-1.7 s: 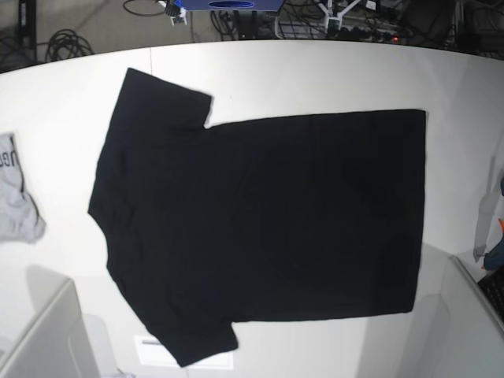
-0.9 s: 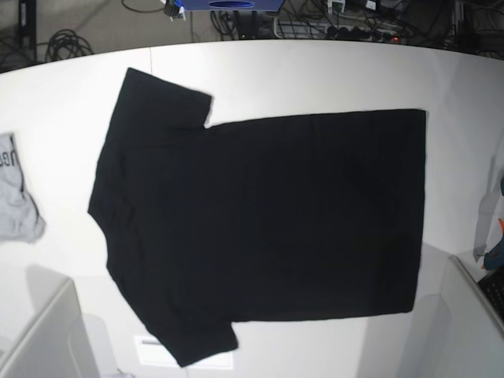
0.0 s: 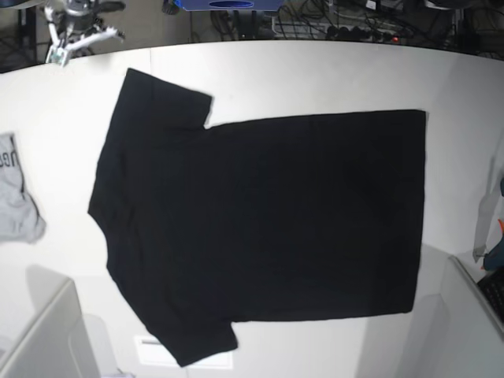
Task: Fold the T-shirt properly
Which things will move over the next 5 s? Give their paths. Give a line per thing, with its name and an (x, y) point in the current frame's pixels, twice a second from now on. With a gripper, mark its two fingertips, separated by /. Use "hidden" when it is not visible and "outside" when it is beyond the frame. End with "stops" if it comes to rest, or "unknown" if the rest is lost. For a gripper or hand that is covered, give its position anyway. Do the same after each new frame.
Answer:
black T-shirt: (252, 218) (252, 218) (252, 219) (252, 219) (256, 207) (259, 195) (262, 188) (262, 203) (262, 218) (262, 230) (262, 230)
robot's left gripper: (416, 14)/(416, 14) (437, 56)/(437, 56) (455, 85)/(436, 93) (437, 102)/(422, 113) (409, 124)/(406, 126) (425, 106)/(424, 106) (430, 106)/(429, 106) (435, 143)/(435, 143) (432, 166)/(431, 167) (425, 192)/(425, 193) (442, 194)/(422, 215)
robot's right gripper: (76, 57)/(76, 56) (115, 124)/(96, 112) (137, 117)/(126, 111) (134, 112)/(134, 111) (135, 112)/(134, 111) (130, 89)/(130, 89) (136, 97)/(135, 97) (131, 174)/(130, 174) (136, 209)/(136, 209) (128, 222)/(128, 221) (116, 228)/(106, 211)

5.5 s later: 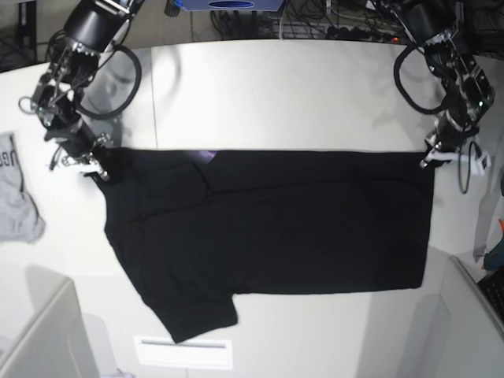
black T-shirt: (262, 230) (267, 218) (271, 206) (273, 202) (276, 200) (276, 200) (271, 191) (261, 167) (263, 158) (264, 150) (264, 150)
robot's left gripper: (431, 168)/(431, 168) (423, 179)/(423, 179) (437, 143)/(437, 144) (447, 137)/(447, 137) (485, 94)/(469, 116) (458, 121)/(445, 140) (435, 131)/(434, 133) (430, 109)/(429, 110) (429, 88)/(427, 89) (454, 79)/(435, 95) (487, 130)/(473, 142)
robot's right gripper: (103, 186)/(103, 186) (116, 182)/(116, 182) (112, 143)/(112, 143) (91, 141)/(91, 141) (104, 143)/(90, 127) (119, 147)/(107, 134) (114, 141)/(109, 134) (92, 98)/(91, 97) (93, 81)/(92, 80) (92, 85)/(79, 71) (80, 170)/(65, 158)

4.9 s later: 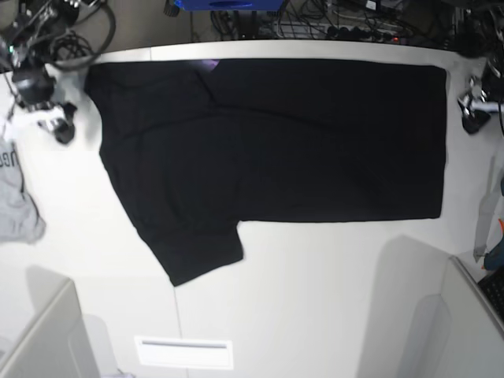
black T-shirt: (264, 150) (264, 150) (264, 150) (264, 150) (263, 150) (263, 150) (262, 150) (264, 137) (265, 113) (265, 108) (265, 108)
robot's left gripper: (488, 114)/(469, 130) (456, 156)/(456, 156) (460, 153)/(456, 155) (478, 178)/(460, 190) (447, 219)/(428, 230) (426, 223)/(426, 223) (420, 219)/(419, 219) (429, 185)/(429, 185) (433, 147)/(432, 147) (437, 120)/(436, 120) (454, 127)/(431, 124)
robot's right gripper: (63, 145)/(48, 131) (125, 243)/(107, 232) (145, 249)/(126, 241) (144, 242)/(138, 240) (143, 239)/(142, 239) (145, 240)/(144, 240) (129, 248)/(129, 248) (109, 210)/(109, 210) (95, 145)/(95, 145) (108, 117)/(107, 116) (103, 107)/(91, 101)

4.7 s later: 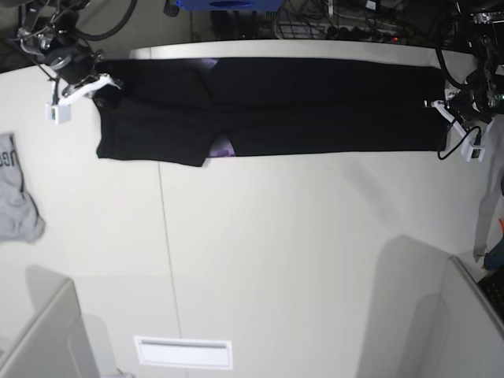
black T-shirt: (265, 108) (265, 108) (263, 109) (262, 109) (262, 109) (258, 109) (247, 109) (236, 108) (230, 108) stops
robot's left gripper: (439, 120)/(438, 120) (450, 133)/(428, 131) (416, 116)/(416, 116) (460, 129)/(460, 129) (460, 113)/(424, 111) (424, 125)/(422, 125) (379, 121)/(377, 120) (301, 121)/(299, 120) (290, 123)/(288, 123) (285, 123)/(283, 123) (265, 126)/(250, 118)
robot's right gripper: (109, 109)/(109, 109) (115, 123)/(109, 122) (104, 145)/(104, 145) (111, 144)/(110, 144) (158, 145)/(158, 145) (166, 144)/(166, 144) stops

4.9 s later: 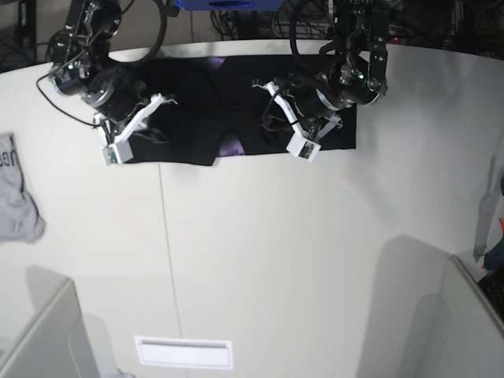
black T-shirt: (226, 108) (226, 108) (226, 108) (226, 108) (226, 108) (226, 108) (226, 108) (230, 108) (244, 109) (259, 110) (260, 112)
robot's left gripper: (269, 127)/(255, 120) (247, 141)/(232, 132) (334, 124)/(334, 124) (275, 103)/(275, 103) (390, 129)/(390, 129) (403, 97)/(403, 97) (382, 110)/(382, 110) (369, 131)/(369, 131) (335, 156)/(335, 156) (385, 115)/(385, 115) (331, 129)/(330, 129)
robot's right gripper: (165, 145)/(165, 145) (161, 145)/(161, 145) (119, 138)/(119, 138) (119, 139)/(119, 139) (111, 135)/(108, 135) (108, 138)/(89, 131) (137, 113)/(115, 117) (133, 117)/(128, 118) (118, 139)/(115, 139) (201, 129)/(198, 130) (243, 123)/(240, 124)

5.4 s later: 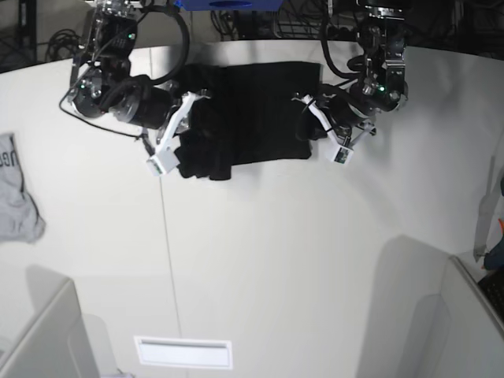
robot's left gripper: (306, 134)/(306, 134) (391, 140)/(390, 140) (477, 93)/(477, 93) (471, 95)/(470, 95) (472, 95)/(472, 95) (467, 91)/(466, 91) (466, 90)/(466, 90) (412, 108)/(412, 108) (363, 130)/(341, 120) (313, 115)/(292, 107) (300, 116)/(298, 115)
robot's right gripper: (218, 138)/(215, 138) (219, 129)/(216, 130) (226, 133)/(224, 133) (236, 132)/(231, 132) (255, 133)/(236, 134) (211, 123)/(211, 123) (275, 132)/(275, 132) (247, 181)/(246, 181) (167, 157)/(167, 157) (166, 153)/(166, 153) (153, 156)/(153, 156)

